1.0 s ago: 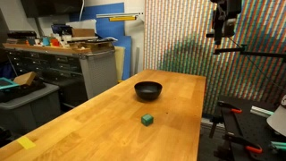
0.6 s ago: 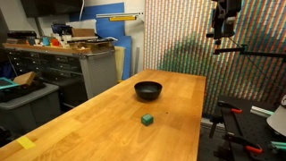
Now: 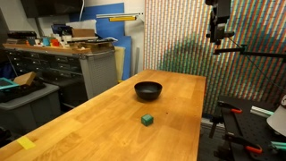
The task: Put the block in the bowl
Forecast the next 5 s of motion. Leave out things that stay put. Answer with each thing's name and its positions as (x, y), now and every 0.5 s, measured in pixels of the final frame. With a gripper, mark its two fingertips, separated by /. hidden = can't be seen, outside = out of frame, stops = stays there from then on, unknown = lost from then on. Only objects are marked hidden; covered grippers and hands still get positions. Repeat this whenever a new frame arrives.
green block: (147, 120) (147, 120) (147, 120) (147, 120) (147, 120) (147, 120) (147, 120) (147, 120) (147, 120) (147, 117) (147, 99)
gripper: (213, 42)/(218, 40) (195, 55)/(189, 60) (179, 71)/(166, 77) (169, 85)/(155, 91) (164, 98)/(149, 106) (158, 107)/(143, 115) (156, 110)/(141, 118) (153, 115)/(142, 121) (151, 117)/(144, 122) (150, 115)/(144, 119) (150, 98)/(143, 101)

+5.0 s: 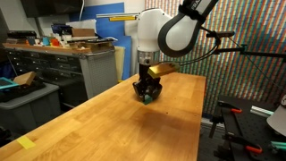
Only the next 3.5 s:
green block: (147, 99) (150, 87) (152, 79) (154, 81) (153, 85) (152, 88) hidden hidden
gripper: (150, 98)/(143, 101) (152, 84)/(146, 86) (156, 78)/(149, 79) (158, 80)/(151, 81) (155, 83)/(149, 84) (154, 87)/(148, 88) (155, 86)/(144, 88) (154, 78)/(141, 80)

